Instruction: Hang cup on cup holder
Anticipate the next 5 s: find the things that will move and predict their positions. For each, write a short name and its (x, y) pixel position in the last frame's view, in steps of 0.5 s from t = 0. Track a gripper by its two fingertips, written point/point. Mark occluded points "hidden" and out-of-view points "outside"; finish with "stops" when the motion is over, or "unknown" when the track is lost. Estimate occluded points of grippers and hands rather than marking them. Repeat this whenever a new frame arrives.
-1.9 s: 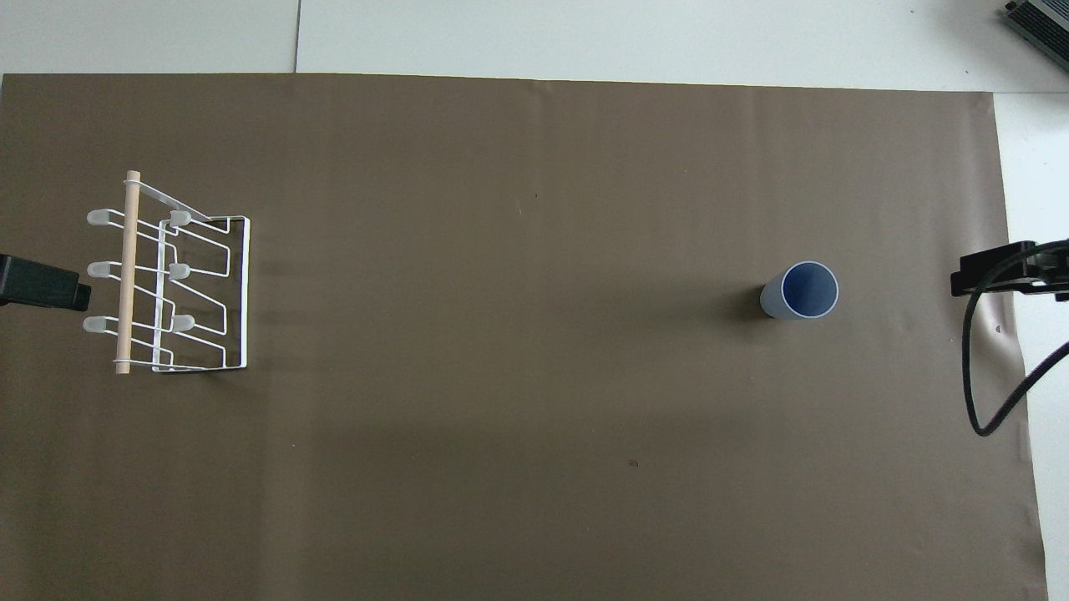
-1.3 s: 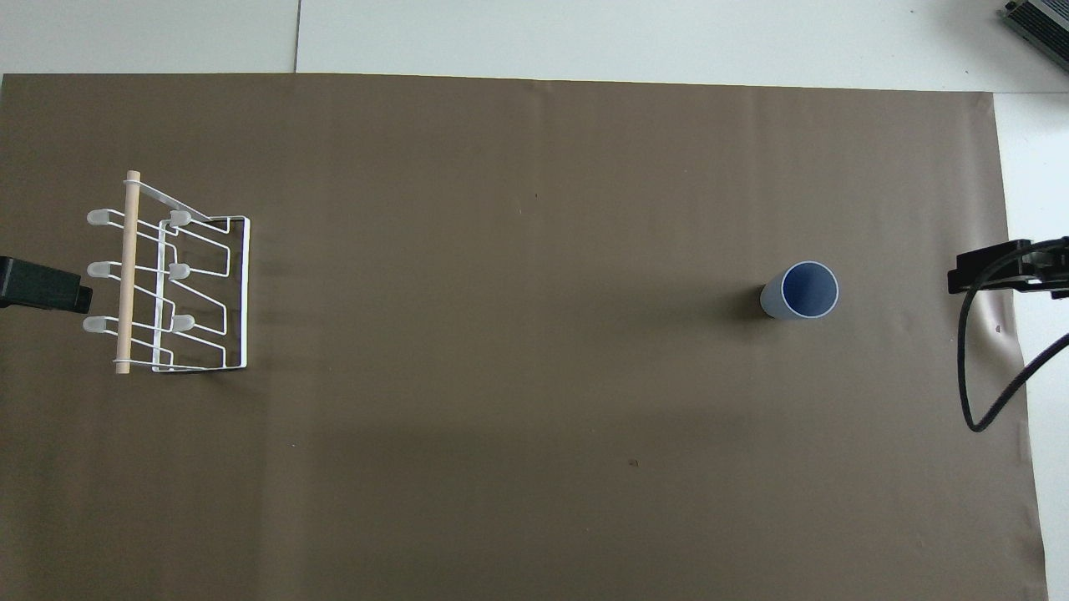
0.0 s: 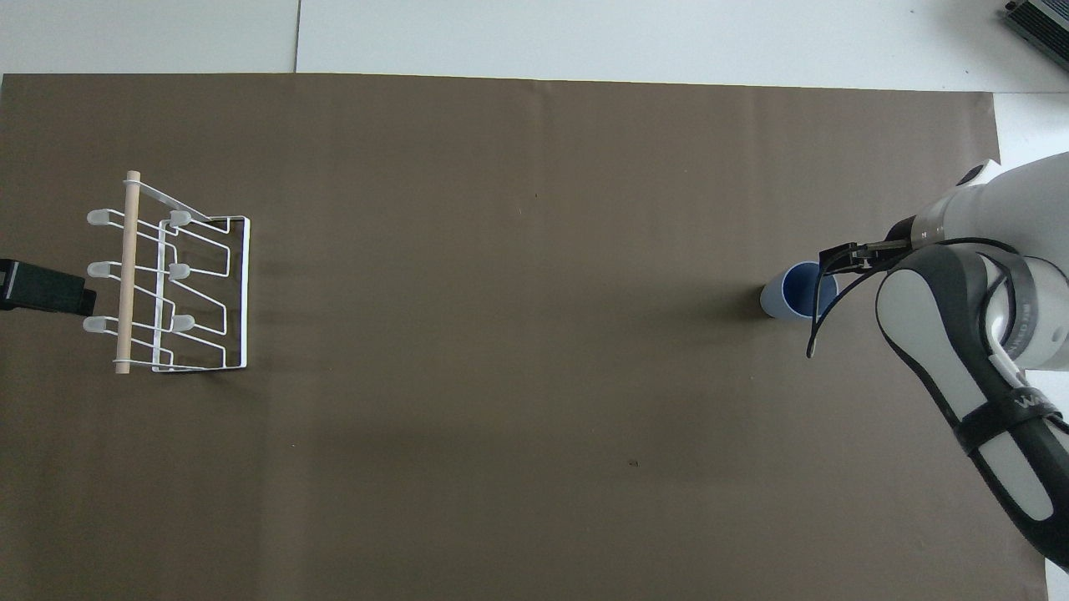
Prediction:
light blue cup: (800, 292) (800, 292) (798, 289) (787, 267) (755, 221) (703, 182) (629, 172) (524, 201) (479, 205) stops
robot's left gripper: (73, 294)/outside (73, 295)/outside (72, 296)/outside (72, 296)/outside (72, 297)/outside (72, 297)/outside (76, 298)/outside (116, 294)/(15, 296) (226, 237)/(150, 294) (343, 202)/(308, 304) (363, 170)/(366, 282)
robot's right gripper: (885, 266)/(823, 267) (860, 276)/(804, 279) (833, 279)/(820, 279) (816, 265)/(813, 265) (799, 219)/(796, 219) (743, 188)/(741, 186) (665, 194)/(664, 191) (559, 217)/(559, 215) (517, 225)/(516, 223) (519, 227)/(519, 224) (515, 233)/(514, 232)

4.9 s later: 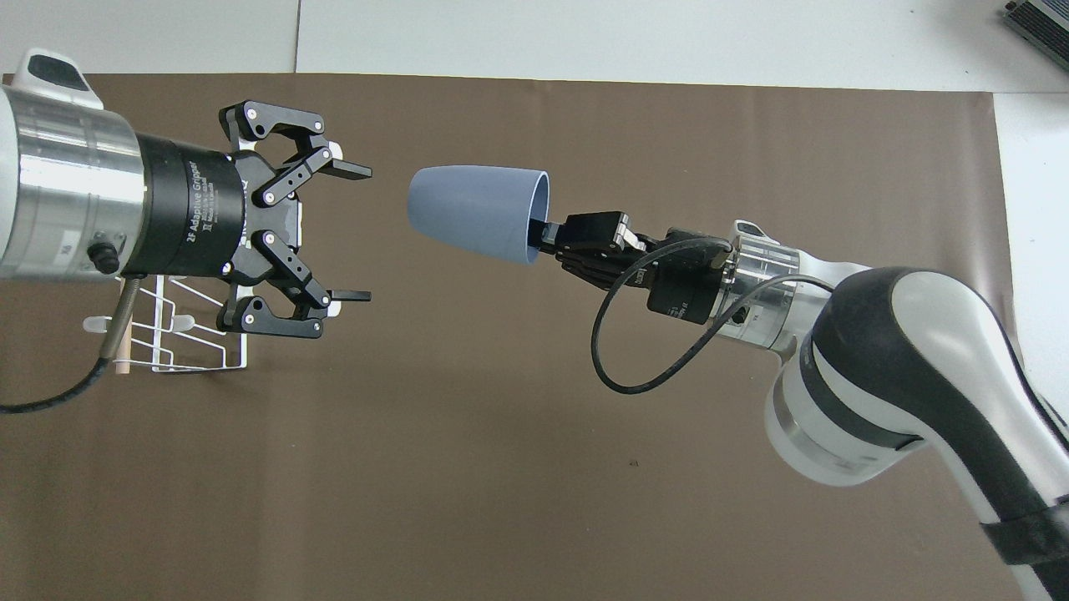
light blue cup: (479, 212) (474, 219) (474, 219) (474, 219) (477, 218) (480, 216) (482, 214) (471, 215) (428, 220) (368, 226) (272, 213)
robot's left gripper: (357, 171)/(357, 284) (405, 149)/(414, 252) (438, 159)/(449, 259) (448, 163)/(459, 260) (451, 163)/(462, 256) (456, 172)/(463, 252) (457, 173)/(463, 249) (453, 172)/(458, 248) (415, 177)/(415, 252) (335, 179)/(332, 250) (221, 159)/(217, 230)
robot's right gripper: (518, 230)/(517, 228) (513, 236)/(512, 234) (513, 237)/(512, 235) (513, 238)/(512, 236) (514, 237)/(513, 235) (518, 234)/(518, 232) (519, 235)/(518, 230) (520, 242)/(516, 226) (555, 253)/(542, 222) (642, 272)/(601, 254) (738, 271)/(676, 274)

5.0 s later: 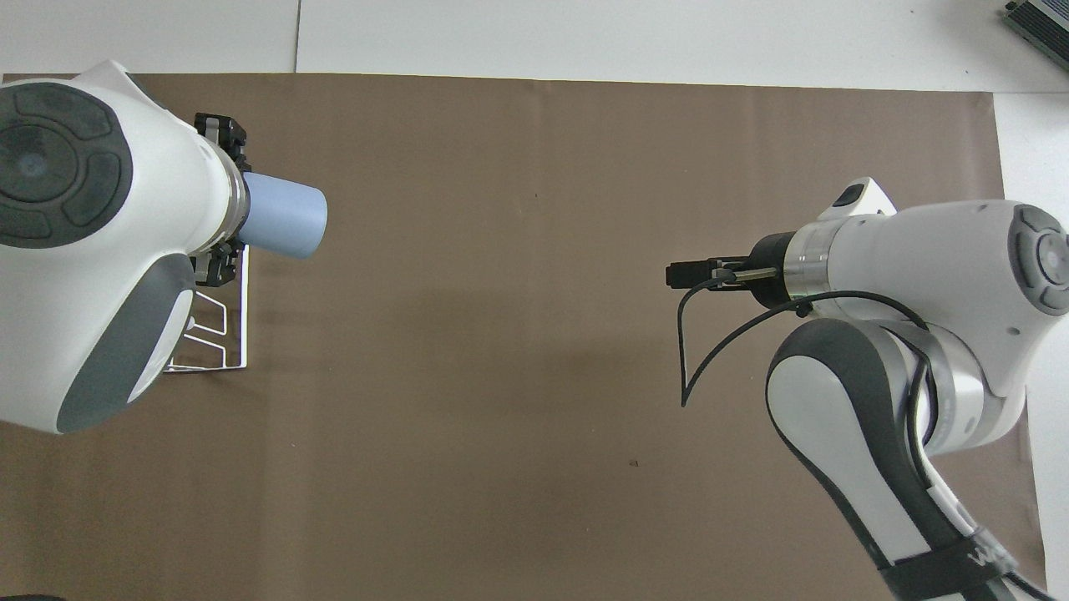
light blue cup: (276, 214) (176, 186) (167, 197) (172, 204) (180, 212) (187, 221) (197, 227) (209, 231) (205, 229) hidden hidden
robot's left gripper: (225, 161)/(222, 231) (120, 129)/(119, 200) (104, 143)/(94, 207) (115, 150)/(101, 210) (129, 158)/(112, 215) (137, 168)/(117, 223) (143, 173)/(123, 227) (143, 170)/(121, 229) (146, 164)/(119, 231) (176, 157)/(134, 222) (201, 167)/(153, 230)
robot's right gripper: (735, 272)/(673, 274) (808, 260)/(736, 268) (905, 253)/(819, 256) (974, 263)/(882, 260) outside/(995, 260) outside/(977, 260) (1058, 285)/(965, 273) (1030, 279)/(937, 270) (1039, 293)/(947, 282) stops

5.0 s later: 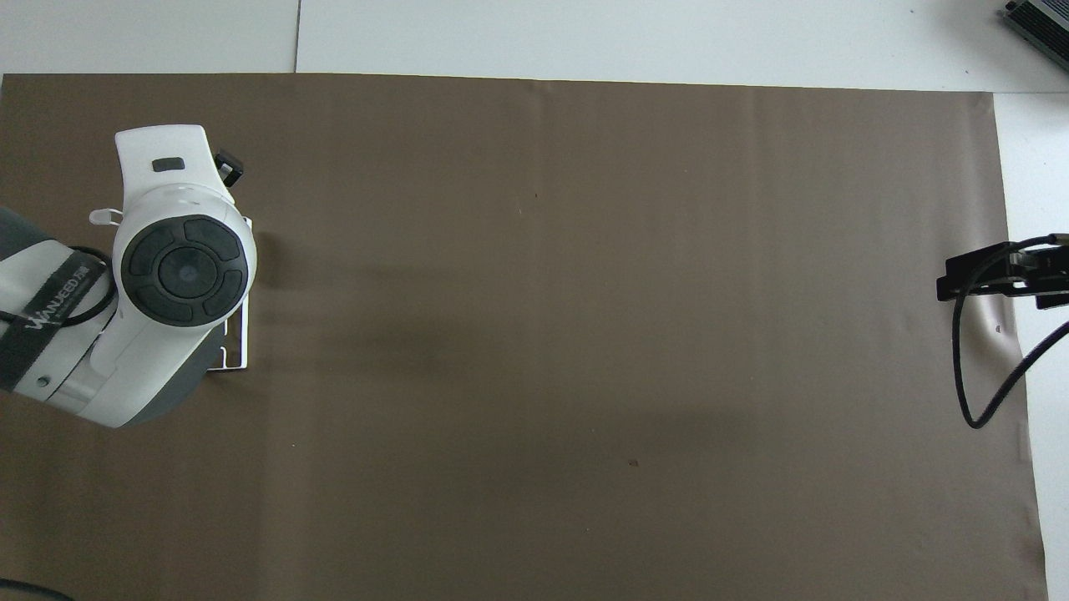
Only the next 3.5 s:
robot's left gripper: (199, 166)/(151, 229) (228, 192)/(168, 247) (214, 210)/(142, 257) (182, 229)/(100, 266) (154, 261)/(60, 276) (113, 283)/(13, 280) (118, 270)/(16, 283) (108, 286)/(9, 273)

